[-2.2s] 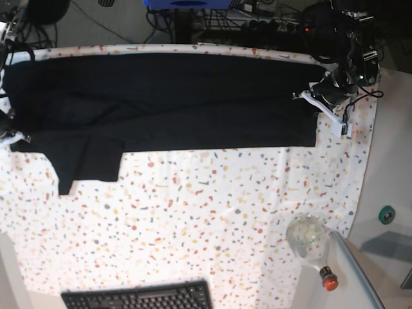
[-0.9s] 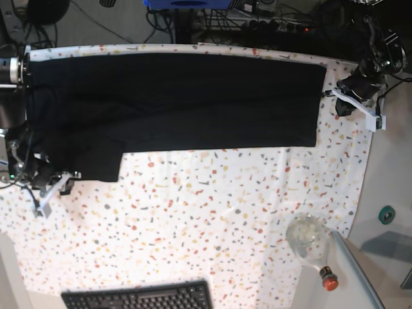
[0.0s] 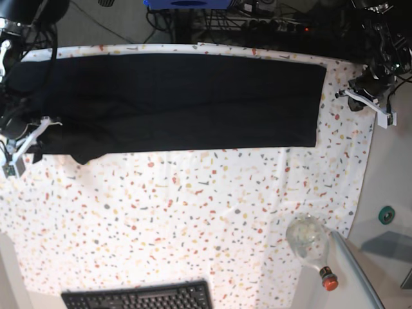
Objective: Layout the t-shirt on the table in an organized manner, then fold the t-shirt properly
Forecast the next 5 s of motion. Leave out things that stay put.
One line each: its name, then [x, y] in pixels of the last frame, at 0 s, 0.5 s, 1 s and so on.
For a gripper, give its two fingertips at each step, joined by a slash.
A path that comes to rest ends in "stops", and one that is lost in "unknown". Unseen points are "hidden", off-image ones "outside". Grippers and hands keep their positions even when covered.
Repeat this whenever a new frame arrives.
black t-shirt: [163, 104] [164, 103] [164, 103] [164, 103] [164, 103] [164, 103] [164, 103] [164, 103] [170, 104] [191, 108] [172, 107]
robot's left gripper: [352, 107]/[352, 107] [351, 110]/[351, 110] [351, 110]/[351, 110] [351, 110]/[351, 110] [351, 109]/[351, 109] [352, 112]/[352, 112] [352, 122]/[331, 125] [320, 110]/[301, 113] [312, 106]/[310, 106] [325, 116]/[322, 116] [239, 123]/[236, 122]
robot's right gripper: [42, 150]/[42, 150] [52, 115]/[51, 115] [49, 117]/[41, 114] [69, 154]/[69, 154] [52, 95]/[52, 95] [61, 91]/[61, 91] [38, 116]/[37, 116] [38, 116]/[38, 116] [38, 115]/[38, 115] [38, 115]/[38, 115] [34, 117]/[34, 117]

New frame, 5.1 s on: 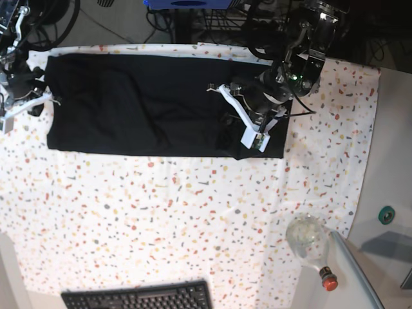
robot's left gripper: [227, 121]/[224, 120] [208, 120]/[206, 120] [196, 120]/[193, 119] [196, 119]/[194, 118] [198, 120]/[191, 118] [179, 126]/[150, 111] [213, 149]/[213, 149] [186, 153]/[186, 153] [315, 121]/[315, 121] [299, 112]/[299, 112] [269, 121]/[269, 121]
robot's right gripper: [34, 117]/[34, 117] [34, 120]/[34, 120] [34, 120]/[34, 120] [34, 120]/[34, 120] [34, 120]/[34, 120] [34, 120]/[34, 120] [33, 124]/[33, 124] [34, 126]/[33, 126] [50, 145]/[36, 135] [57, 118]/[43, 110] [83, 113]/[67, 108]

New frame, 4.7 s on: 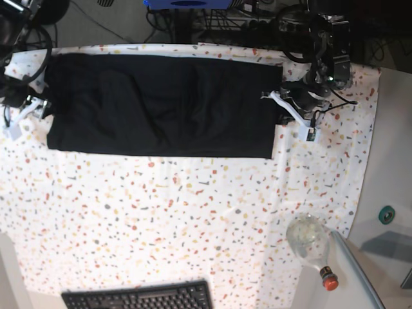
black t-shirt: [162, 106] [161, 108] [155, 112] [153, 119] [166, 121] [172, 119] [175, 117] [174, 117] [165, 119] stops
robot's left gripper: [279, 120]/[279, 120] [263, 121]/[263, 121] [259, 122]/[259, 122] [208, 122]/[208, 122] [212, 125]/[212, 125] [227, 138]/[227, 138] [226, 136]/[226, 136] [245, 119]/[245, 119] [211, 98]/[211, 98] [213, 101]/[213, 101] [263, 123]/[263, 123]
robot's right gripper: [65, 117]/[52, 109] [85, 116]/[70, 111] [70, 130]/[68, 130] [103, 143]/[101, 142] [158, 138]/[155, 138] [158, 141]/[155, 140] [171, 131]/[168, 130] [167, 132]/[164, 132] [157, 142]/[154, 141] [155, 138]/[152, 137] [161, 139]/[148, 134]

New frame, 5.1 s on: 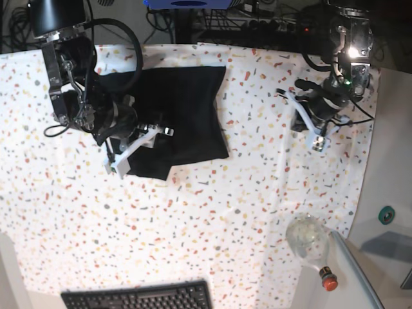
black t-shirt: [162, 119] [165, 120] [166, 120] [167, 120] [167, 119] [168, 118] [177, 113] stops
robot's left gripper: [288, 125]/[288, 125] [341, 132]/[341, 132] [379, 114]/[379, 114] [378, 105]/[378, 105] [378, 105]/[378, 105] [377, 106]/[377, 106] [344, 103]/[344, 103] [362, 108]/[362, 108] [373, 94]/[373, 94] [372, 95]/[372, 95] [342, 97]/[342, 97]
robot's right gripper: [162, 142]/[148, 137] [195, 129]/[180, 127] [182, 148]/[178, 148] [162, 120]/[162, 120] [196, 121]/[196, 121] [187, 142]/[187, 143] [191, 142]/[191, 142] [225, 120]/[225, 120] [219, 117]/[219, 117] [223, 137]/[223, 137] [192, 140]/[192, 140]

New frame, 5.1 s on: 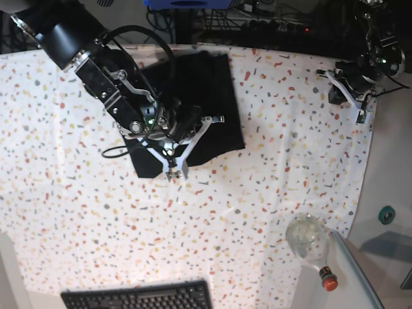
black t-shirt: [178, 114] [178, 114] [178, 114] [177, 114] [176, 114] [176, 119] [171, 122] [165, 126] [162, 127] stops
robot's left gripper: [332, 99]/[332, 99] [272, 108]/[272, 108] [252, 106]/[223, 102] [220, 121]/[193, 119] [206, 133]/[203, 131] [183, 157]/[183, 154] [164, 157]/[164, 153] [153, 188]/[150, 162] [182, 231]/[182, 231] [315, 107]/[315, 107] [343, 93]/[343, 93]
robot's right gripper: [190, 141]/[190, 141] [160, 139]/[159, 139] [132, 137]/[131, 137] [100, 143]/[100, 143] [35, 148]/[35, 148] [35, 132]/[35, 131] [38, 126]/[38, 126] [39, 127]/[39, 127] [50, 127]/[50, 127] [112, 190]/[112, 190] [140, 188]/[120, 190]

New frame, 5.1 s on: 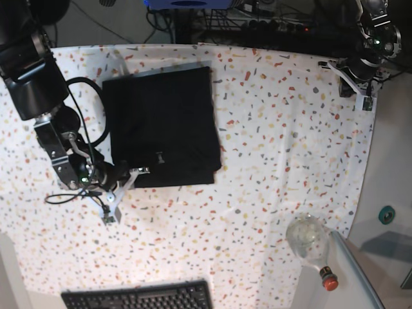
black t-shirt: [162, 127] [160, 130] [159, 132] [158, 131] [158, 132] [158, 133] [158, 133] [158, 138] [160, 139] stops
robot's left gripper: [343, 93]/[343, 93] [340, 90]/[340, 90] [340, 92]/[340, 92] [339, 90]/[339, 90] [339, 90]/[339, 90] [340, 88]/[340, 88] [340, 90]/[340, 90] [340, 90]/[340, 90] [340, 90]/[340, 90] [303, 94]/[303, 94] [224, 113]/[224, 113]
robot's right gripper: [134, 188]/[118, 189] [134, 188]/[134, 188] [104, 182]/[103, 182] [121, 211]/[101, 209] [144, 200]/[125, 203] [205, 179]/[185, 190] [199, 178]/[187, 185] [198, 197]/[197, 197] [186, 195]/[185, 195] [186, 221]/[164, 226] [102, 147]/[101, 147]

